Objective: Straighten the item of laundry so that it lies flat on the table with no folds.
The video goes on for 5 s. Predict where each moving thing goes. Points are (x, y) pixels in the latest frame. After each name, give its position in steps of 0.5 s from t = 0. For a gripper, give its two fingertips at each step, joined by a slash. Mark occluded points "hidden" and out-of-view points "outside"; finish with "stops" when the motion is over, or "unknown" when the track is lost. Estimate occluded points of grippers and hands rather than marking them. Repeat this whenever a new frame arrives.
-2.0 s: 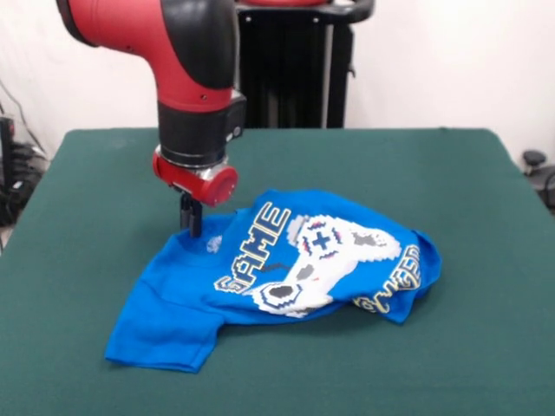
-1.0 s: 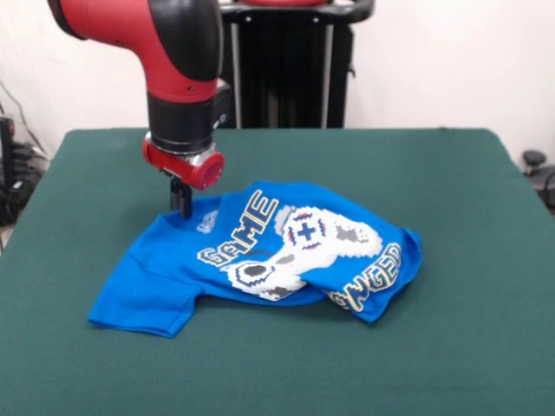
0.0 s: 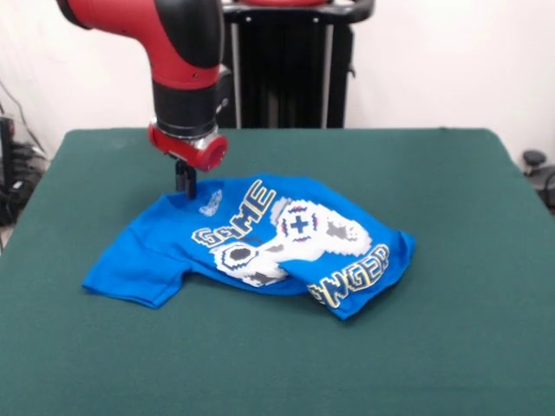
blue printed T-shirt: (249, 242) (247, 232) (250, 221) stops
gripper: (187, 198)/(187, 198) (187, 180)/(187, 180) (200, 165)/(200, 165) (225, 162)/(206, 152) (227, 159)/(207, 150) (222, 158)/(202, 148) (207, 179)/(187, 167) (208, 210)/(187, 198) (224, 229)/(203, 217) (233, 250)/(212, 238) (245, 263)/(223, 251)

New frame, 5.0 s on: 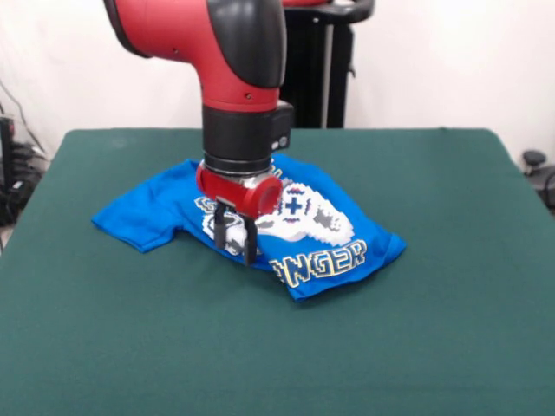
gripper: (245, 263)/(223, 251) (255, 268)/(234, 256) (253, 261)/(233, 250) (254, 260)/(232, 249) (263, 261)/(241, 250) (265, 261)/(243, 251) (265, 263)/(243, 253) (260, 260)/(240, 251) (273, 252)/(254, 243) (307, 232)/(284, 224) (348, 216)/(321, 209)

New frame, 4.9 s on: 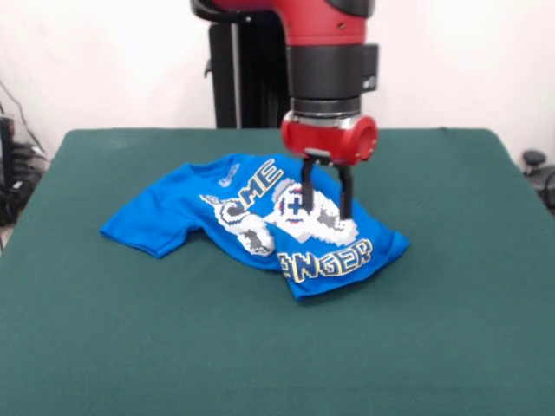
blue printed T-shirt: (259, 220) (259, 220) (259, 220) (259, 220) (259, 220) (259, 220) (259, 219) (259, 219) (260, 218) (263, 215) (270, 211)
gripper: (342, 217)/(315, 210) (355, 218)/(328, 210) (345, 225)/(319, 216) (357, 229)/(331, 221) (387, 228)/(360, 220) (375, 241)/(350, 231) (367, 252)/(344, 242) (357, 248)/(355, 247) (357, 244)/(357, 244) (366, 235)/(366, 235) (378, 227)/(378, 227)

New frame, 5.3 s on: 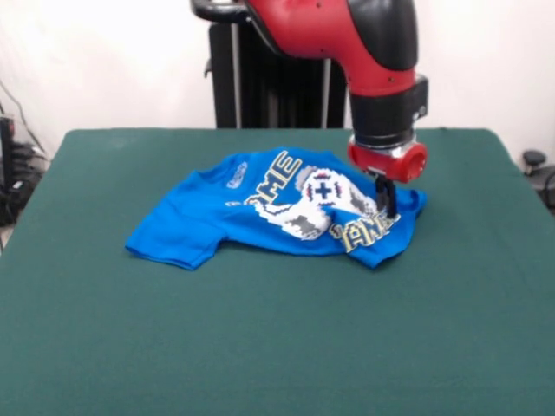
blue printed T-shirt: (279, 208) (297, 203) (300, 201) (302, 199) (311, 192) (323, 185) (336, 174) (341, 167) (334, 172) (332, 180) (333, 183)
gripper: (385, 219)/(385, 219) (409, 195)/(409, 195) (407, 178)/(407, 178) (403, 166)/(403, 166) (406, 148)/(406, 148) (406, 137)/(406, 137) (409, 107)/(409, 107) (392, 85)/(392, 85) (379, 105)/(379, 105) (384, 131)/(381, 130) (398, 138)/(377, 132)

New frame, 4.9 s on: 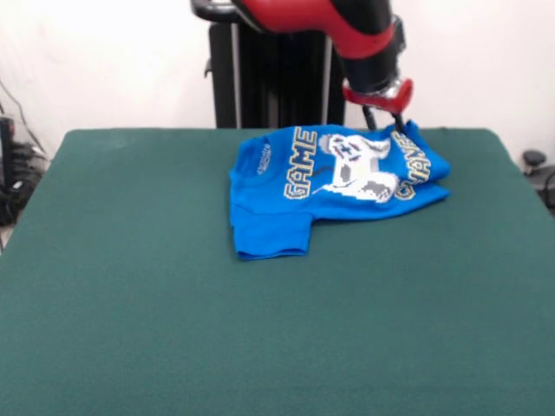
gripper: (398, 138)/(378, 132) (386, 138)/(364, 132) (372, 136)/(350, 128) (367, 140)/(347, 131) (357, 155)/(337, 146) (359, 177)/(339, 168) (371, 194)/(352, 184) (369, 205)/(353, 194) (381, 211)/(366, 199) (398, 208)/(382, 196) (402, 204)/(384, 194)

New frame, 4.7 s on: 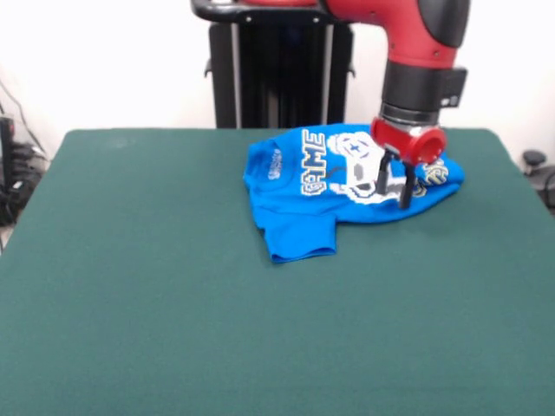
gripper: (399, 207)/(382, 196) (402, 204)/(385, 193) (417, 203)/(400, 192) (423, 203)/(405, 192) (423, 203)/(405, 192) (434, 201)/(417, 189) (455, 194)/(437, 183) (442, 197)/(425, 186) (431, 205)/(414, 192) (429, 209)/(412, 197) (417, 202)/(416, 200)

